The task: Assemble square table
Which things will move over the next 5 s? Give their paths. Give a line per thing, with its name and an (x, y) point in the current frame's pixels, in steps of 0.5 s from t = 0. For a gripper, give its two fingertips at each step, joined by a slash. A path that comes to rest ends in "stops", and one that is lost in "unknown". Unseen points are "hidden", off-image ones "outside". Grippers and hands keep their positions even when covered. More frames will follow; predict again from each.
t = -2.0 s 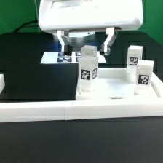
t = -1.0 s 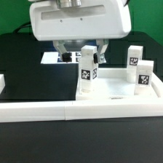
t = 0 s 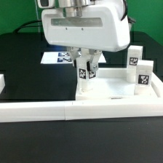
white tagged table leg: (86, 75) (87, 76) (88, 77) (88, 78) (89, 78) (90, 78) (91, 78) (93, 79) (94, 79) stops
white tagged table leg: (88, 64) (87, 64) (86, 65) (85, 65) (85, 65) (86, 65) (87, 65) stops
white tagged table leg: (134, 64) (133, 64) (131, 64) (131, 64) (131, 64) (131, 64) (133, 64) stops
white tagged table leg: (144, 79) (144, 79) (145, 79) (145, 79) (145, 79) (146, 79) (148, 79) (149, 79) stops
white square tabletop: (118, 86) (118, 87) (118, 87) (117, 88) (117, 88) (118, 88) (120, 88) (121, 88) stops
gripper: (80, 67)/(90, 69) (84, 67)/(86, 71) (90, 70)/(86, 73) (91, 66)/(102, 74) (82, 69)/(108, 74) (89, 70)/(102, 73) (92, 70)/(97, 74) (102, 72)/(100, 76) (99, 69)/(103, 77) (91, 69)/(109, 76) (86, 72)/(115, 76)

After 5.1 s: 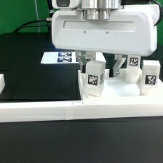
gripper: (87, 72)/(112, 76) (92, 73)/(102, 76) (99, 73)/(99, 77) (97, 73)/(102, 78) (88, 73)/(108, 77) (81, 73)/(113, 74) (88, 74)/(100, 75) (91, 72)/(94, 76) (96, 72)/(92, 76) (94, 71)/(109, 77) (83, 72)/(113, 75)

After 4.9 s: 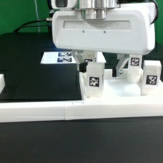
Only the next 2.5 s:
white tagged table leg: (95, 80) (95, 80) (95, 80) (94, 80) (93, 80) (92, 80)
white tagged table leg: (151, 79) (151, 79) (151, 78) (150, 78) (149, 79) (148, 79)
gripper: (86, 71)/(113, 75) (85, 73)/(107, 75) (90, 72)/(100, 75) (95, 71)/(94, 75) (96, 71)/(91, 76) (96, 69)/(88, 77)

